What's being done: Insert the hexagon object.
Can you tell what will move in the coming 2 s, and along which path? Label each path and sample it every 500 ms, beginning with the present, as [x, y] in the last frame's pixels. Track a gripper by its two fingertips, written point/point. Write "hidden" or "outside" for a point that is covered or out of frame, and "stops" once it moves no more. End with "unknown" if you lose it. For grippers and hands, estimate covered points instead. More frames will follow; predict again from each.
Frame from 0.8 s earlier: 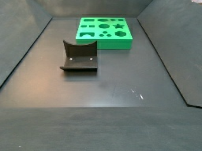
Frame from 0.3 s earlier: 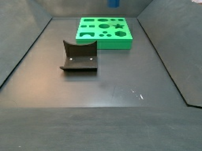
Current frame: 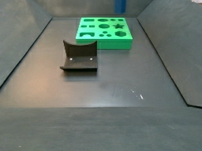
blue hexagonal peg: [120, 5] [123, 11] [123, 16] [123, 17] [122, 18]
robot gripper: outside outside [116, 3]/[131, 5] [116, 5]/[132, 6] [115, 10]/[130, 12]

